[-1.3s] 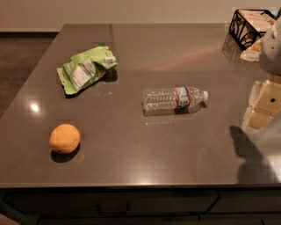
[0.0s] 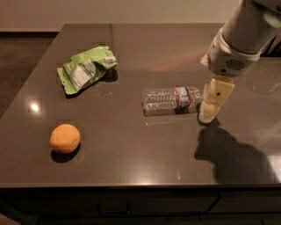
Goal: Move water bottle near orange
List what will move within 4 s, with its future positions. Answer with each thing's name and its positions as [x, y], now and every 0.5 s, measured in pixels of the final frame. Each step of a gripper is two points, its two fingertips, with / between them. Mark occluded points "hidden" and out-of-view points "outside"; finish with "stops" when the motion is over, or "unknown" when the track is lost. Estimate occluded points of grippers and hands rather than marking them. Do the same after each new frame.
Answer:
clear plastic water bottle: [174, 98] [174, 98] [174, 98] [173, 102] [165, 106] [150, 115] [139, 121] [130, 126] [125, 130]
robot gripper: [204, 121]/[209, 93] [190, 120]/[195, 89] [176, 119]/[180, 84] [172, 114]/[174, 93] [163, 114]/[164, 98] [152, 124]/[149, 107] [142, 131]/[138, 113] [133, 136]/[128, 118] [127, 139]/[122, 121]

